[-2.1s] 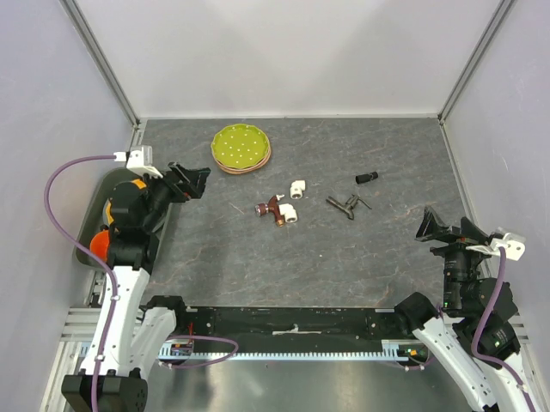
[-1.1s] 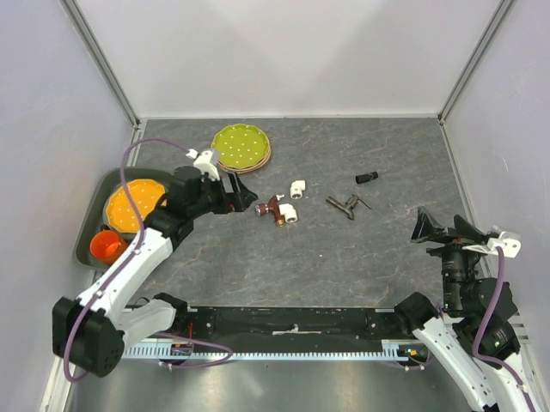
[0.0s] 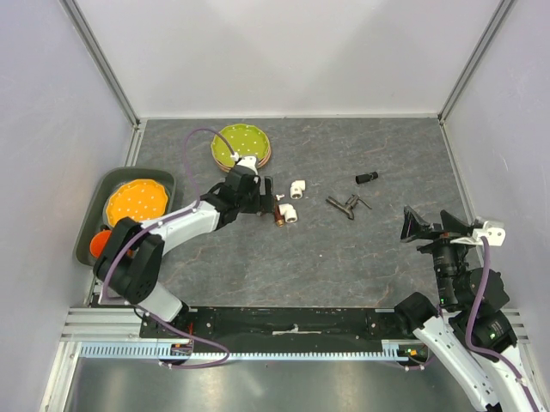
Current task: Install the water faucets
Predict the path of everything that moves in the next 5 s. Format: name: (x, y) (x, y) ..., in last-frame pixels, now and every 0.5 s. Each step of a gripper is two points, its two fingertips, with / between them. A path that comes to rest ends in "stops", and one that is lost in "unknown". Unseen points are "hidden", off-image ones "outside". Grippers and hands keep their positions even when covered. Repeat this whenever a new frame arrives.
white elbow pipe fitting: (289, 213) (289, 213) (290, 212) (290, 212) (290, 212) hidden hidden hidden (271, 233) (247, 249) (247, 249)
robot's left gripper: (248, 202)/(273, 202) (256, 203)/(280, 204) (258, 211)/(280, 212) (247, 203)/(271, 204) (219, 210)/(244, 210) (214, 208)/(239, 207) (215, 209)/(240, 208) (221, 210)/(246, 209) (216, 206)/(240, 205) (195, 210)/(218, 205) (197, 211)/(220, 205)
robot's right gripper: (407, 206)/(440, 208) (406, 206)/(439, 209) (402, 206)/(435, 208) (342, 208)/(371, 207) (304, 211)/(329, 212) (284, 213)/(303, 213) (287, 213)/(300, 213) (298, 217)/(309, 214) (274, 235)/(281, 226) (248, 253)/(250, 243) (254, 257)/(260, 234)

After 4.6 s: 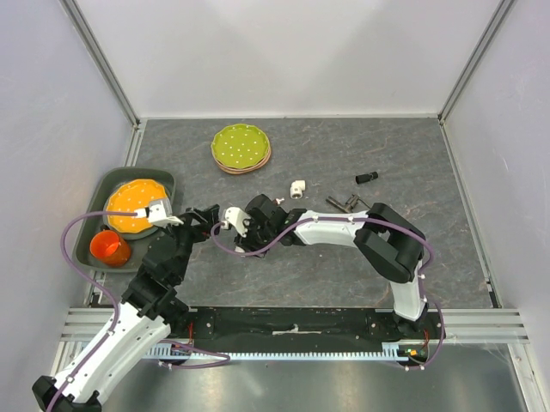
reddish-brown faucet: (272, 214) (272, 214) (272, 214) hidden hidden hidden (262, 170) (266, 180) (281, 199) (296, 216) (302, 220)
robot's left gripper: (194, 211)/(217, 205) (200, 212)/(223, 207) (230, 207)/(255, 202) (266, 219)/(290, 218) (271, 226)/(289, 225) (273, 225)/(280, 225) (265, 200)/(273, 201) (255, 195)/(262, 201) (269, 214)/(272, 222) (283, 226)/(285, 235) (293, 231)/(293, 240)
robot's right gripper: (248, 253)/(251, 242) (259, 251)/(268, 228) (313, 208)/(339, 198) (347, 199)/(375, 202) (347, 198)/(376, 203) (345, 200)/(373, 203) (337, 202)/(364, 202) (325, 202)/(349, 196) (306, 218)/(321, 206) (303, 224)/(314, 210) (302, 227)/(309, 214)

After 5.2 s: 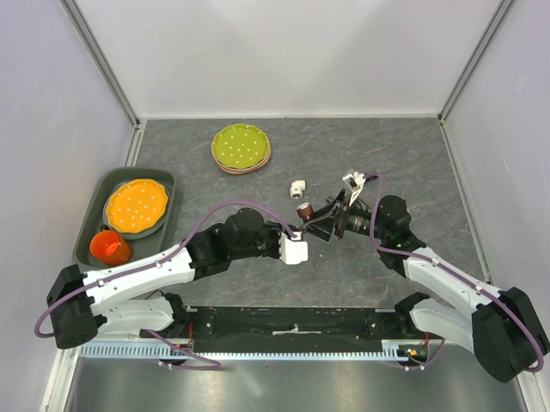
reddish-brown faucet: (304, 219) (304, 217) (309, 210) (319, 203) stops
white elbow pipe fitting: hidden hidden hidden (247, 249) (247, 249) (247, 249) hidden hidden (251, 247) (252, 246) (253, 235)
robot's left gripper: (295, 228)/(296, 238) (295, 226)/(296, 235) (283, 208)/(291, 235) (236, 220)/(261, 234) (226, 240)/(249, 246) (229, 249)/(250, 255) (235, 252)/(256, 257) (240, 254)/(260, 259) (236, 251)/(252, 255) (237, 253)/(251, 257) (241, 253)/(251, 255)
robot's right gripper: (301, 227)/(306, 218) (302, 225)/(304, 221) (305, 217)/(308, 214) (315, 207)/(319, 205) stops

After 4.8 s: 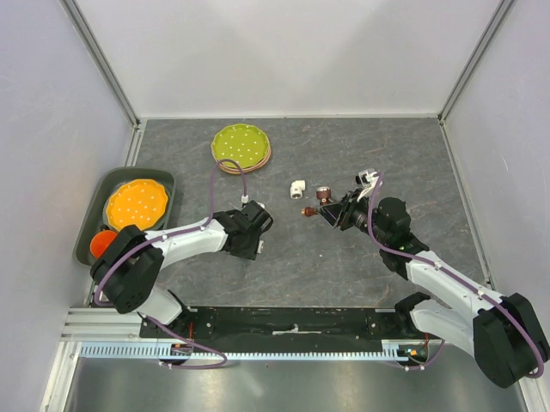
reddish-brown faucet: (321, 203) (320, 204) (311, 208) (296, 210) (290, 198) (290, 202) (290, 205) (290, 205) stops
white elbow pipe fitting: (253, 246) (254, 220) (256, 202) (258, 198) (258, 202) (262, 204) (265, 206) (267, 206) (267, 207) stops
robot's left gripper: (241, 254)/(251, 256) (242, 241)/(252, 242) (244, 210)/(254, 211) (242, 208)/(252, 210) (247, 212)/(257, 213) (252, 215)/(261, 216) (257, 217)/(265, 218) (259, 218)/(267, 219) (258, 218)/(266, 220) stops
robot's right gripper: (317, 208)/(322, 206) (316, 208)/(320, 206) (309, 216)/(313, 212) (291, 212)/(297, 206) (284, 202)/(290, 197) (285, 209)/(290, 203) (285, 211)/(290, 205) (286, 210)/(291, 204) (285, 211)/(290, 206) stops

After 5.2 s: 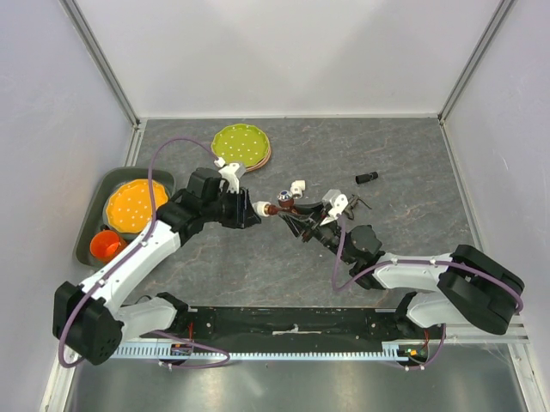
reddish-brown faucet: (284, 205) (286, 203) (287, 203) (296, 200) (308, 196) (313, 194) stops
white elbow pipe fitting: (260, 209) (260, 210) (241, 191) (232, 185) hidden (235, 191) hidden hidden (252, 245) stops
robot's left gripper: (252, 219)/(260, 221) (256, 224)/(265, 227) (266, 214)/(266, 214) (227, 222)/(245, 222) (222, 204)/(245, 200) (223, 187)/(245, 181) (226, 187)/(243, 183) (230, 202)/(242, 198) (242, 242)/(254, 238) (237, 242)/(256, 233) (233, 232)/(254, 224)
robot's right gripper: (280, 211)/(284, 205) (279, 208)/(284, 204) (276, 211)/(281, 207) (292, 203)/(298, 200) (301, 203)/(308, 200) (306, 198)/(313, 196) stops

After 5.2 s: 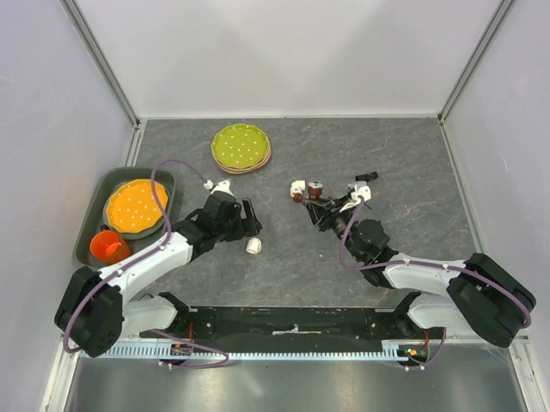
reddish-brown faucet: (313, 195) (313, 195) (313, 195) (313, 195) (313, 195) (313, 195) (313, 195) (314, 194) (303, 198) (286, 203) (278, 209)
white elbow pipe fitting: (253, 245) (253, 245) hidden hidden hidden hidden hidden (233, 207) (236, 205) (240, 203) (244, 203)
robot's left gripper: (236, 231)/(259, 226) (234, 244)/(258, 244) (241, 247)/(262, 248) (242, 247)/(263, 252) (239, 245)/(255, 253) (240, 245)/(251, 252) (239, 244)/(247, 250) (228, 225)/(240, 226) (224, 211)/(233, 209) (234, 212)/(240, 211) (240, 215)/(245, 214)
robot's right gripper: (305, 200)/(311, 198) (305, 200)/(311, 198) (305, 199)/(311, 197) (305, 199)/(311, 197) (305, 199)/(311, 197) (305, 199)/(311, 197) (305, 199)/(311, 197) (307, 198)/(313, 196) (297, 204)/(301, 199) (274, 206)/(277, 201) (274, 216)/(277, 212)

